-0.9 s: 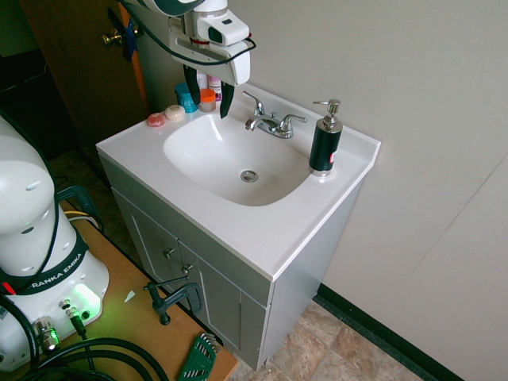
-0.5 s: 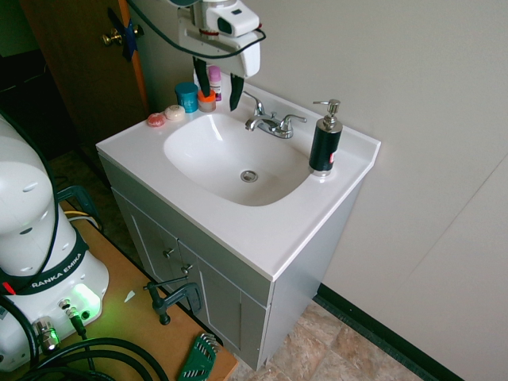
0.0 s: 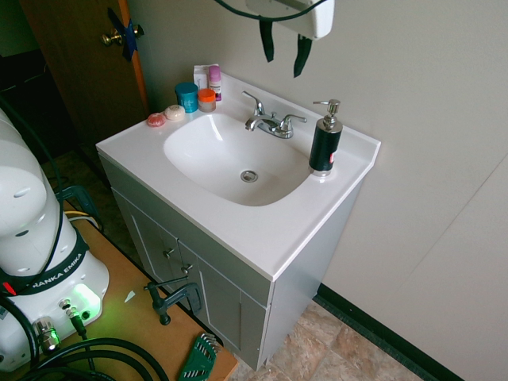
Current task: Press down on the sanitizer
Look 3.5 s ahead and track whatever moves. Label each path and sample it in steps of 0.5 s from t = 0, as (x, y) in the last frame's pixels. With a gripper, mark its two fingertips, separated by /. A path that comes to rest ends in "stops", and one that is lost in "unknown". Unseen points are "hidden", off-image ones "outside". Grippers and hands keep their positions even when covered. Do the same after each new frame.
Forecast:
gripper: (302, 73)/(277, 59) (328, 75)/(307, 60) (335, 94)/(323, 85) (338, 101)/(335, 98) (339, 99)/(339, 99) (336, 105)/(336, 105) (337, 104)/(337, 104) (310, 72)/(310, 72)

